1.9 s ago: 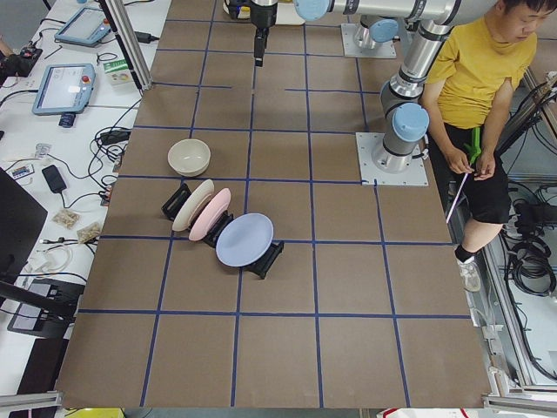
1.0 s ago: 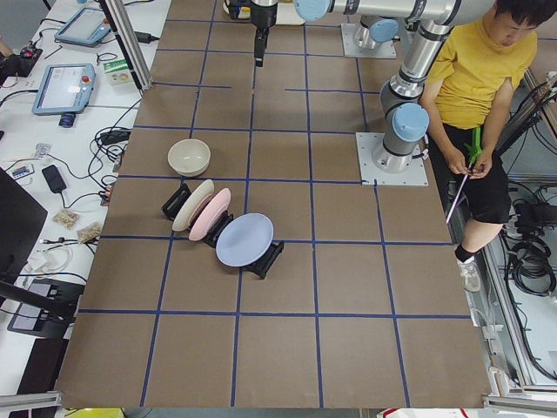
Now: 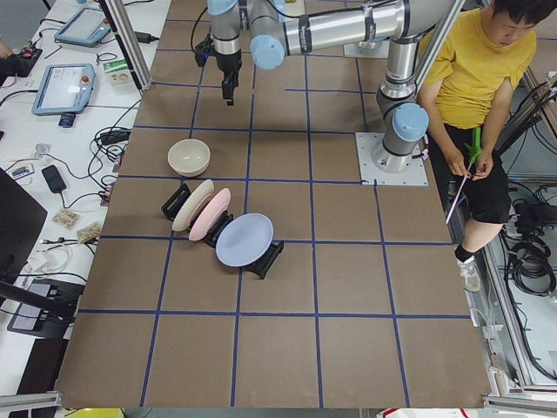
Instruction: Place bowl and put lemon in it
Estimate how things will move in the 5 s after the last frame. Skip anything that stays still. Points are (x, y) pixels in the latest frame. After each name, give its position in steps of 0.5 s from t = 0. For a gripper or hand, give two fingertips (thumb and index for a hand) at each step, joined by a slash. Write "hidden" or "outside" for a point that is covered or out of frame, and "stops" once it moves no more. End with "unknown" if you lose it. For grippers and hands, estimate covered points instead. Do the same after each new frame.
cream bowl: (189, 157) (189, 157) (189, 157) (189, 157) (189, 157) (189, 157) (189, 157) (188, 154) (188, 142) (200, 118) (221, 87)
robot's left gripper: (222, 120)/(226, 101) (197, 152)/(204, 134) (190, 170)/(199, 151) (188, 176)/(195, 156) (187, 177)/(192, 158) (188, 180)/(193, 161) (190, 181)/(193, 167) (188, 172)/(188, 172) (189, 164)/(189, 164) (199, 119)/(199, 119) (222, 81)/(222, 81)
robot's right gripper: outside outside outside (243, 4)/outside (245, 7)/outside (246, 9)/outside (248, 2)/outside outside outside outside outside

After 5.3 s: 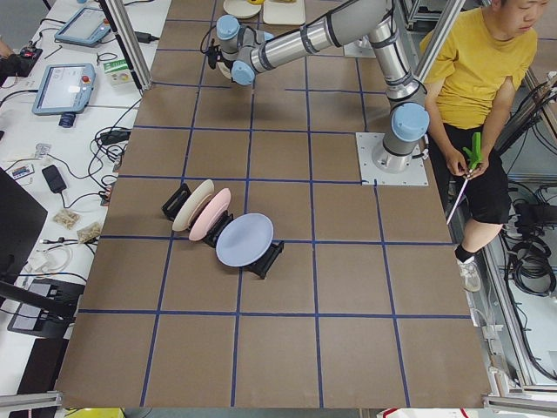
cream bowl: (234, 67) (239, 72) (243, 77) (246, 80) stops
yellow lemon: (255, 1) (254, 5) (252, 9) (250, 17) (246, 36) (241, 56) (243, 66) (246, 75) (247, 78) stops
green-handled reacher tool: (469, 169) (469, 168) (469, 168) (469, 167) (468, 166) (467, 166) (467, 165) (467, 165) (472, 167) (478, 170) (483, 172)
hand on the right: (474, 169)/(468, 177) (475, 169)/(469, 176) (475, 168)/(469, 176) (475, 168)/(469, 176) (473, 168)/(467, 175) (471, 167)/(465, 175) (471, 168)/(465, 175) (472, 168)/(466, 176) (474, 168)/(470, 177) (477, 169)/(474, 177) (480, 169)/(480, 178)
robot's left gripper: (237, 80)/(237, 80) (249, 85)/(249, 85) (248, 92)/(248, 92) (246, 98)/(245, 87) (240, 85)/(240, 67) (250, 67)/(256, 50) (258, 60)/(264, 43) (258, 59)/(264, 43) (257, 63)/(261, 46) stops
robot's right gripper: (254, 1)/outside (254, 8)/(256, 1) (252, 14)/(254, 6) (251, 21)/(252, 13) (248, 31)/(250, 23) (240, 57)/(242, 49) (240, 75)/(243, 67) (243, 81)/(245, 73) (248, 85)/(250, 77) (246, 84)/(250, 72) (241, 57)/(245, 45)

